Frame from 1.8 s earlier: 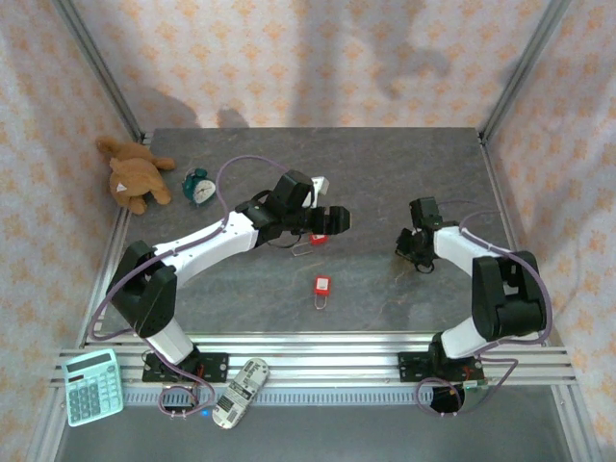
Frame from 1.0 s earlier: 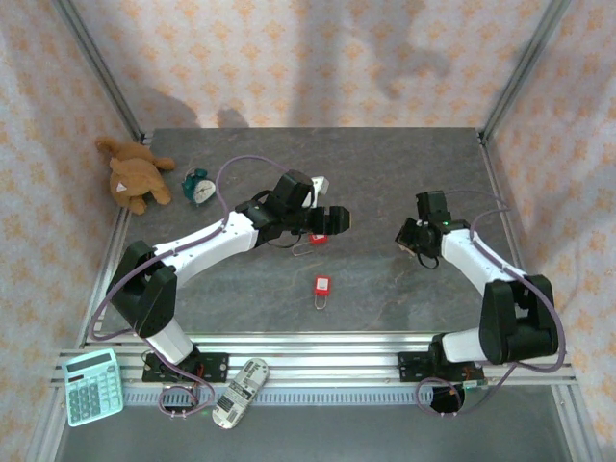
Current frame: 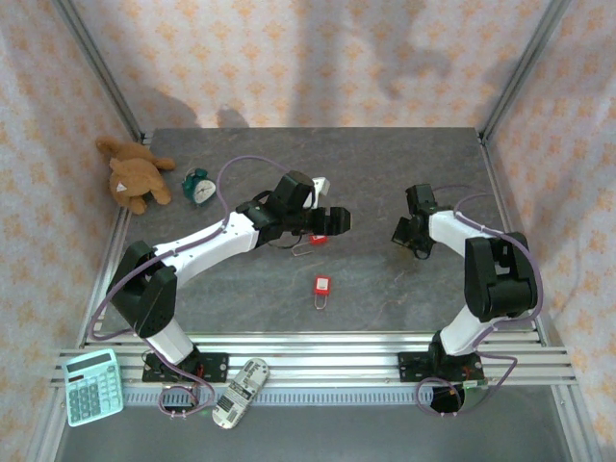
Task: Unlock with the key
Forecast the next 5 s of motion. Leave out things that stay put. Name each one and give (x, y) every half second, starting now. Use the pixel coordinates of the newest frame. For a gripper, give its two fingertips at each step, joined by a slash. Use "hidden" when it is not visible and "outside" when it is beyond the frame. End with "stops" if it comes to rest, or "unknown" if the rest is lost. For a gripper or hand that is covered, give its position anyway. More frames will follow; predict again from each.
small metal keys on ring: (409, 245) (411, 245) (411, 244) (412, 244) (413, 244) (413, 244) (413, 244) (414, 244) (415, 244) hidden (378, 223)
robot's left gripper: (325, 223)/(349, 222) (325, 223)/(349, 222) (325, 223)/(349, 222) (327, 224)/(351, 224) (327, 224)/(350, 224) (327, 224)/(350, 224) (327, 225)/(350, 225) (327, 225)/(350, 225) (327, 225)/(350, 225) (327, 225)/(351, 226) (336, 243)/(357, 261)
robot's right gripper: (406, 242)/(406, 242) (410, 232)/(410, 232) (409, 236)/(415, 238) (410, 244)/(413, 245) (409, 238)/(415, 240) (407, 234)/(416, 238) (399, 232)/(409, 235) (406, 234)/(411, 235) (410, 233)/(410, 233) (414, 224)/(414, 224) (397, 214)/(397, 214)

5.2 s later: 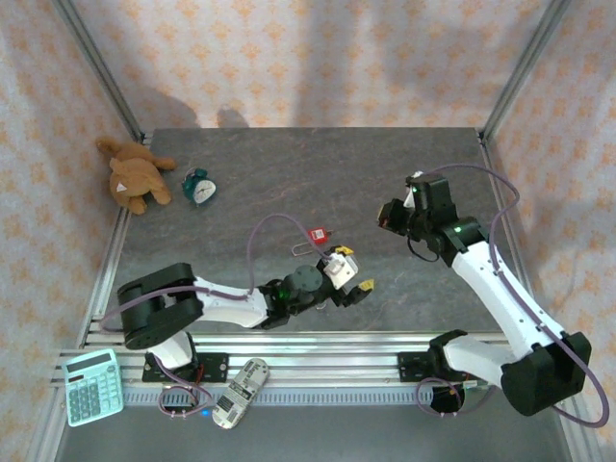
small metal keys on ring: (378, 223) (367, 238) (362, 246) (360, 247) (358, 247) (358, 246) (356, 247) (346, 230) (345, 218) (346, 222) (346, 223)
robot's left gripper: (352, 253)/(371, 278) (348, 247)/(365, 266) (346, 244)/(359, 260) (350, 248)/(359, 259) (354, 251)/(360, 259) (357, 254)/(357, 254) (349, 255)/(349, 255) (342, 237)/(342, 237) (341, 226)/(341, 226) (343, 228)/(343, 228) (342, 231)/(342, 231)
robot's right gripper: (383, 214)/(383, 214) (374, 226)/(374, 226) (368, 237)/(368, 237) (365, 240)/(365, 240) (364, 239)/(364, 239) (367, 239)/(367, 239) (369, 244)/(369, 244) (367, 234)/(379, 236) (351, 223)/(359, 221) (348, 220)/(354, 218) (346, 216)/(348, 215)

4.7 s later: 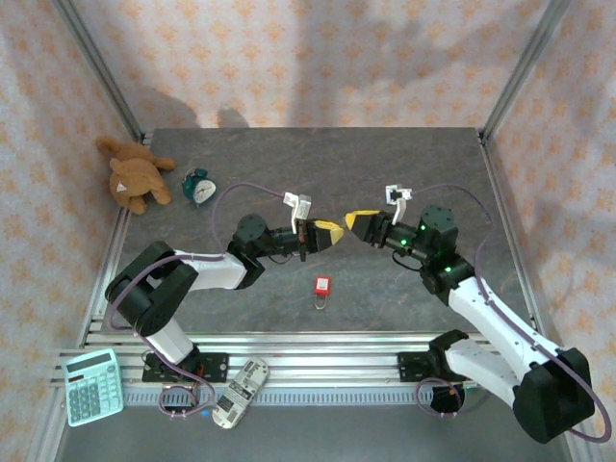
small metal keys on ring: (346, 223) (346, 223) (347, 227) (360, 229) (371, 243) (381, 248) stops
red padlock with silver shackle: (321, 291) (321, 291) (321, 291) (321, 291) (321, 291) (321, 291) (321, 291) (319, 292) (313, 289) (310, 287) (314, 278)
robot's left gripper: (343, 230)/(343, 230) (342, 231)/(343, 231) (338, 224)/(341, 231) (282, 197)/(292, 200) (285, 254)/(304, 258) (308, 277)/(329, 285) (308, 286)/(328, 295) (307, 285)/(326, 295) (300, 284)/(318, 293) (303, 284)/(318, 293) (305, 283)/(316, 290)
robot's right gripper: (348, 216)/(353, 215) (346, 216)/(347, 216) (350, 219)/(350, 219) (367, 214)/(367, 214) (378, 236)/(378, 236) (388, 238)/(388, 238) stops

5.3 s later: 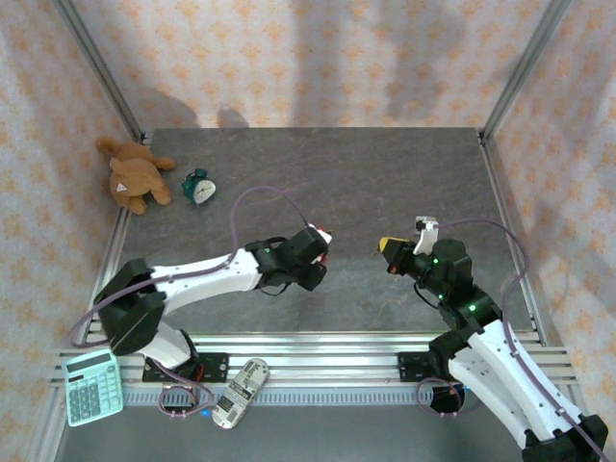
small metal keys on ring: (378, 250) (360, 244) (352, 250) (347, 252) (344, 252) (342, 253) (341, 254) (341, 252) (338, 254) (335, 256) (333, 257)
robot's left gripper: (308, 266)/(318, 272) (321, 265)/(329, 273) (325, 263)/(332, 273) (324, 261)/(332, 270) (323, 261)/(331, 270) (323, 262)/(330, 271) (323, 263)/(331, 272) (324, 262)/(332, 271) (320, 265)/(328, 273) stops
robot's right gripper: (384, 240)/(385, 240) (368, 233)/(368, 233) (361, 236)/(361, 236) (343, 246)/(343, 246) (350, 238)/(350, 238) (348, 241)/(348, 241) (345, 244)/(345, 244) (346, 242)/(346, 242) (341, 244)/(341, 244) (335, 246)/(335, 246) (331, 247)/(331, 247)

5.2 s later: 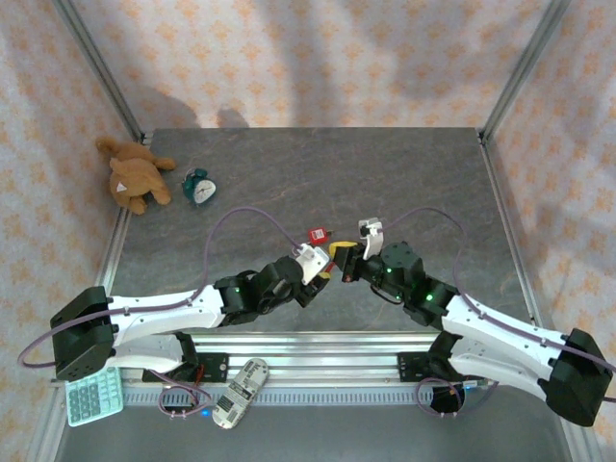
small metal keys on ring: (332, 258) (334, 247) (336, 242) (338, 257) (344, 262) (346, 262) (346, 262) (347, 263) (348, 264) (350, 264) (354, 260)
red padlock with silver shackle: (323, 270) (322, 252) (320, 240) (322, 255) (327, 260) (328, 259) (328, 260) (328, 260) (329, 260) (331, 260) (337, 255)
robot's left gripper: (318, 263)/(326, 271) (323, 246)/(331, 255) (314, 239)/(318, 249) (317, 252)/(317, 259) (323, 255)/(321, 260) (323, 255)/(321, 261) (323, 255)/(321, 261) (323, 256)/(321, 262) (324, 255)/(322, 261) (328, 256)/(326, 261) (334, 252)/(334, 257)
robot's right gripper: (332, 247)/(332, 247) (349, 247)/(359, 244) (379, 234)/(397, 233) (352, 248)/(370, 246) (345, 261)/(360, 258) (348, 263)/(362, 261) (348, 259)/(363, 257) (347, 259)/(362, 257) (352, 244)/(370, 246) (345, 247)/(352, 256) (343, 249)/(348, 259)

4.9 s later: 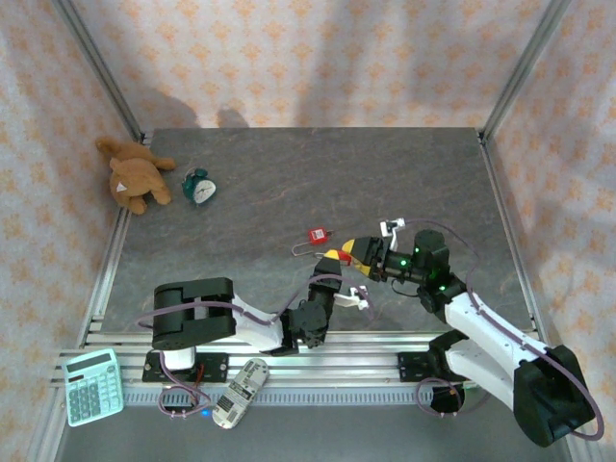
robot's left gripper: (334, 253)/(333, 258) (335, 250)/(334, 255) (336, 250)/(336, 255) (335, 247)/(335, 256) (313, 238)/(319, 253) (301, 237)/(311, 259) (324, 255)/(328, 272) (328, 259)/(330, 268) (328, 251)/(332, 265) (331, 260)/(332, 262) (325, 259)/(325, 261)
robot's right gripper: (344, 248)/(349, 258) (345, 251)/(349, 258) (345, 251)/(348, 257) (346, 253)/(349, 257) (351, 248)/(355, 251) (352, 251)/(356, 254) (352, 255)/(356, 257) (353, 261)/(357, 263) (351, 264)/(355, 266) (352, 262)/(356, 264) (355, 260)/(359, 262)

